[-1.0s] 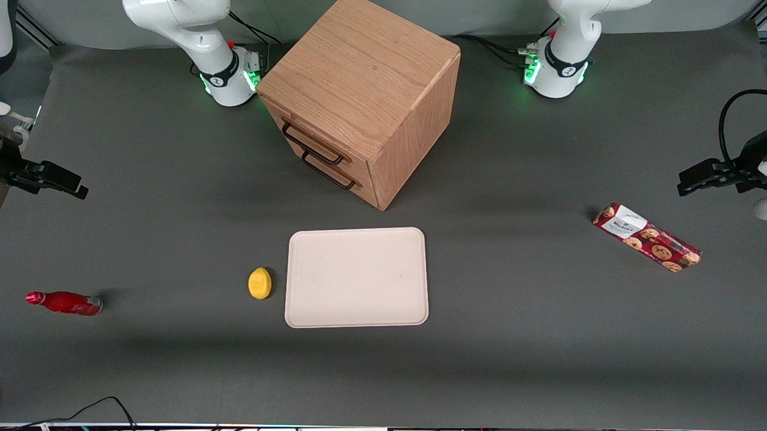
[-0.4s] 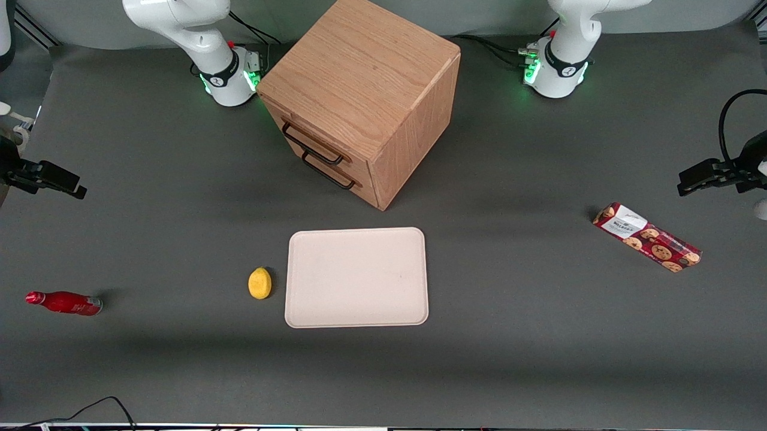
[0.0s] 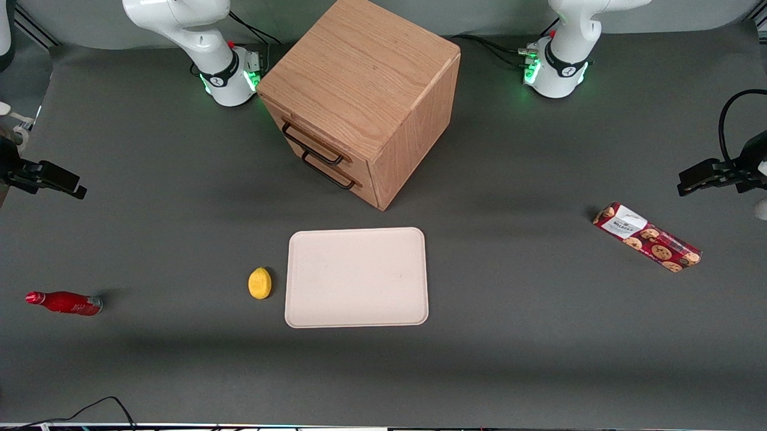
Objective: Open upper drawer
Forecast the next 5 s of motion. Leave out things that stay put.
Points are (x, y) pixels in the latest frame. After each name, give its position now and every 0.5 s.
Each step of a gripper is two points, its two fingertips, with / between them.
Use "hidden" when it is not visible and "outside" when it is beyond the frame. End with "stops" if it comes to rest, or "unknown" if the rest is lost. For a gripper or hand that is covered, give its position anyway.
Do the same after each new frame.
gripper: (40, 190)/(83, 195) (40, 190)/(84, 195) (69, 189)/(114, 190) (134, 178)/(180, 169) (205, 160)/(250, 142) (231, 155)/(272, 135) (257, 156)/(292, 131) (268, 166)/(299, 140) (278, 172)/(306, 145) (285, 171)/(312, 144) (286, 171)/(311, 144)

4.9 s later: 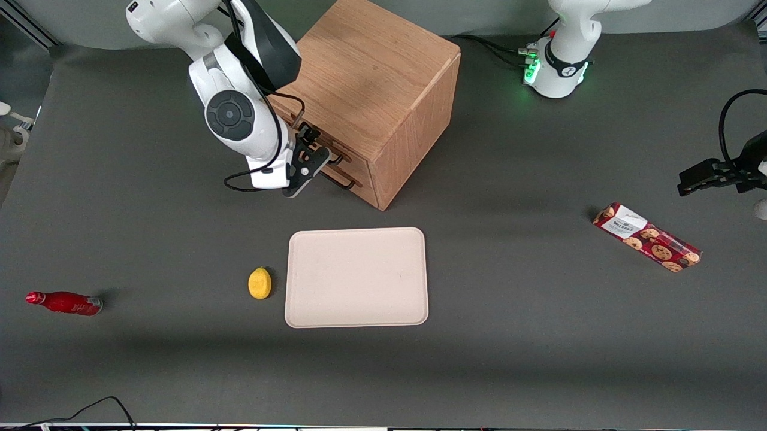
wooden upper drawer with black handle: (351, 101) (341, 114) (331, 127) (321, 140) (310, 152) (300, 164) (288, 178) stops
gripper: (286, 171)/(311, 144) (286, 175)/(310, 148) (270, 190)/(294, 162) (244, 212)/(268, 183) (240, 227)/(263, 197) (229, 245)/(251, 214) (216, 261)/(238, 229) (212, 265)/(235, 233) (181, 259)/(210, 226) (147, 186)/(192, 177) (84, 180)/(128, 179)

